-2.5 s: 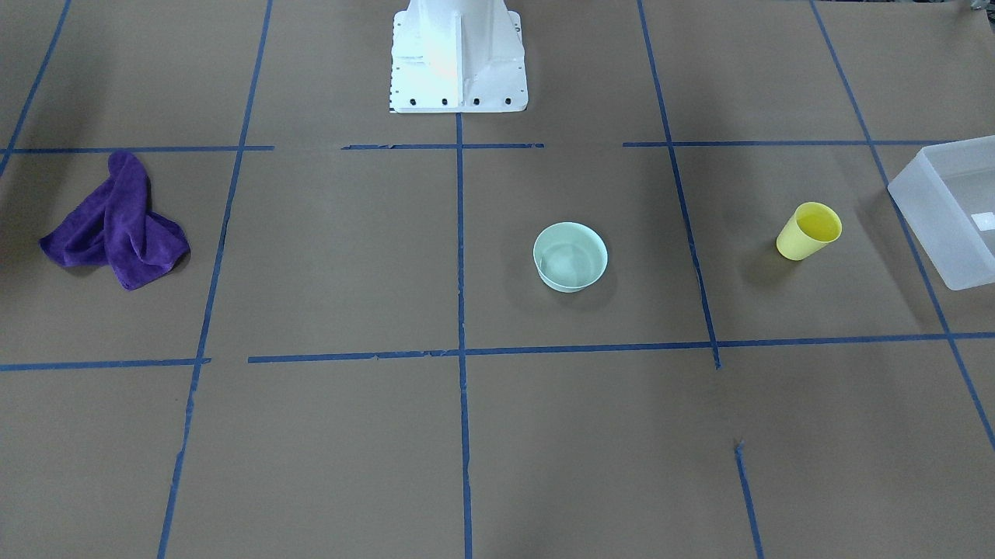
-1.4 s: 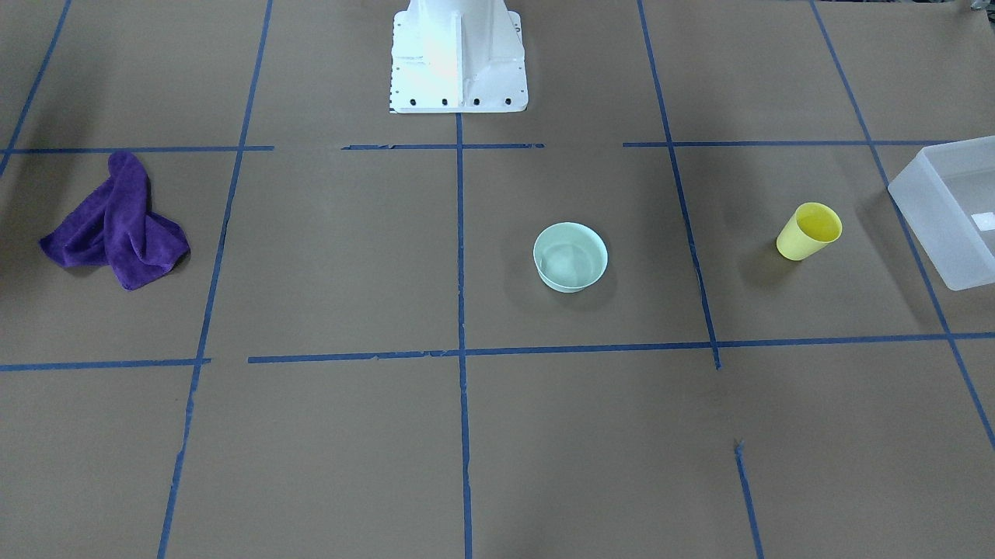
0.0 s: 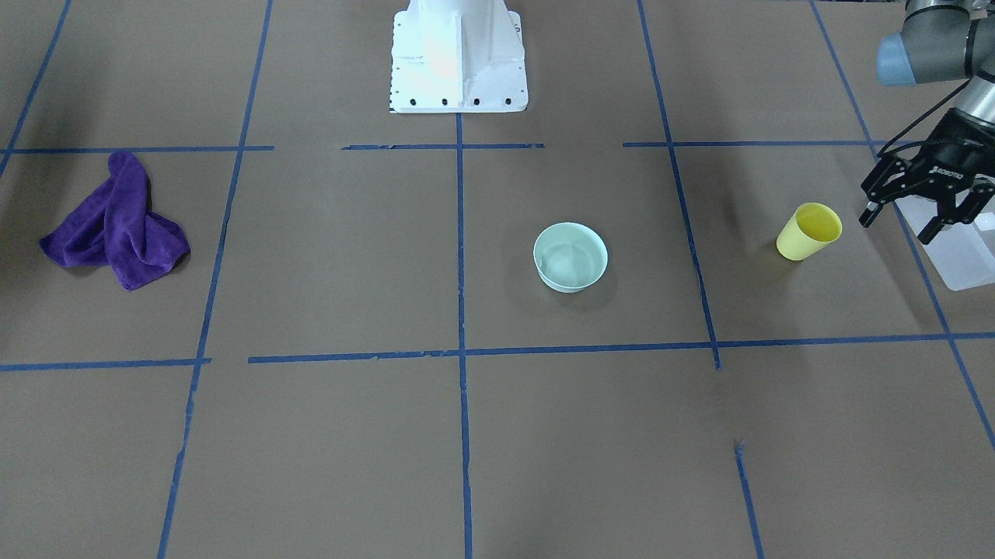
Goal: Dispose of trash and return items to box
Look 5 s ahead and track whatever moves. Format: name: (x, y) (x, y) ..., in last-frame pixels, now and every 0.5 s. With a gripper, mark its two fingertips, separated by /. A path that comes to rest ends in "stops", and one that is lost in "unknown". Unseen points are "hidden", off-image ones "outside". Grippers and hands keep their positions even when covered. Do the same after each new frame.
yellow cup: (808, 231) (808, 231) (808, 230) (800, 218) (796, 211) hidden hidden hidden (976, 189) stops
robot's left gripper: (917, 242)/(861, 226) (860, 246)/(823, 241) (862, 237)/(826, 231) (830, 231)/(829, 231) (861, 202)/(859, 202) (981, 188)/(979, 188) outside outside outside (993, 190)/(992, 189) outside/(980, 186)

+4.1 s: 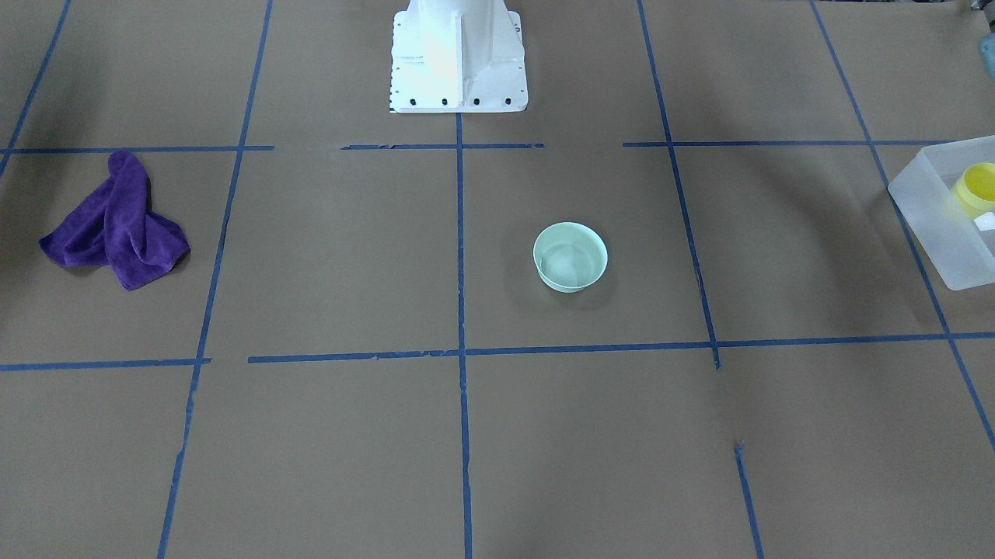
purple cloth: (118, 228) (118, 228) (118, 228) (118, 228) (119, 228) (120, 228) (121, 228) (107, 230) (22, 216) hidden hidden
robot's left gripper: outside (993, 190)/(991, 188) outside/(980, 188) outside/(992, 208) outside stops
robot's right gripper: outside outside outside outside (93, 207)/(36, 225) (154, 214)/(107, 227) (153, 218)/(129, 224) (119, 222)/(115, 224) outside outside outside

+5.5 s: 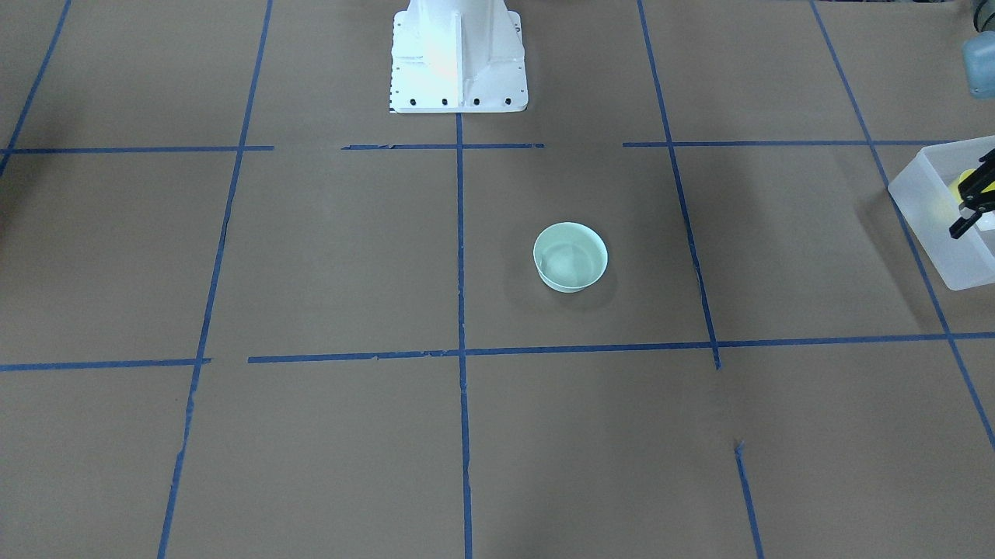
mint green bowl: (569, 256) (569, 256) (569, 256) (569, 256) (568, 254) (590, 248) (655, 238) (690, 233) hidden hidden hidden
robot's left gripper: outside/(954, 237) (882, 255)/(819, 237) (702, 246)/(670, 245) (626, 238)/(596, 239) (610, 246)/(594, 247) (598, 244)/(596, 244) (640, 230)/(638, 230) (826, 238)/(824, 238) outside outside outside

